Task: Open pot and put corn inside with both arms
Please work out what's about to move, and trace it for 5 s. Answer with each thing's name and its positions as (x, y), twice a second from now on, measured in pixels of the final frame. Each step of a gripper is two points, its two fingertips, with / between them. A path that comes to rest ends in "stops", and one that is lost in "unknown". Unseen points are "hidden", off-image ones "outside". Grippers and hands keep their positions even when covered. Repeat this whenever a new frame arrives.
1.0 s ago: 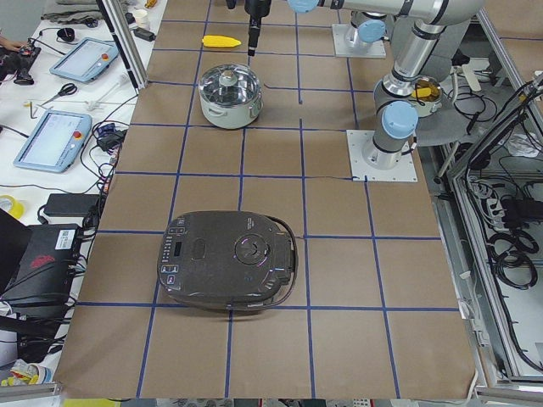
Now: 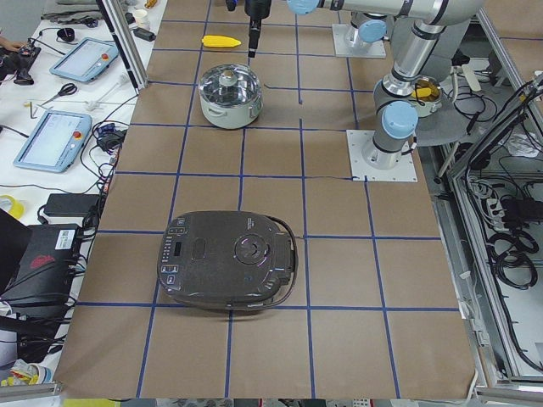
glass pot lid: (229, 84) (229, 84) (229, 84) (229, 84) (229, 84) (229, 84) (229, 84) (229, 84) (224, 101) (218, 119) (215, 143)
right gripper: (251, 58)/(253, 50) (251, 58)/(253, 50) (251, 59)/(253, 51) (243, 62)/(245, 54) (236, 65)/(237, 58) (230, 70)/(232, 62) (228, 76)/(229, 68) (226, 82)/(227, 74) (220, 100)/(221, 93) (214, 118)/(215, 111) (210, 142)/(212, 136)

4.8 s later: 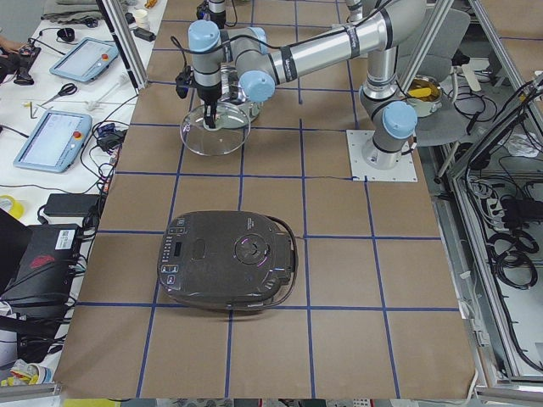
glass pot lid: (215, 129) (215, 161) (217, 168) (218, 172) stops
yellow corn cob: hidden (209, 32) (213, 46) (219, 62) (224, 77) (225, 85) (227, 93) stops
right gripper: (210, 128)/(211, 122) (210, 161)/(212, 154) (210, 167)/(212, 159) (209, 168)/(212, 160) (210, 168)/(212, 158) (224, 135)/(225, 126) (238, 103)/(239, 94) (248, 80)/(249, 71) (254, 66)/(256, 57) stops
left gripper: (218, 45)/(219, 38) (208, 39)/(208, 32) (211, 51)/(212, 44) (216, 66)/(217, 59) (221, 80)/(222, 73) outside outside outside outside outside outside

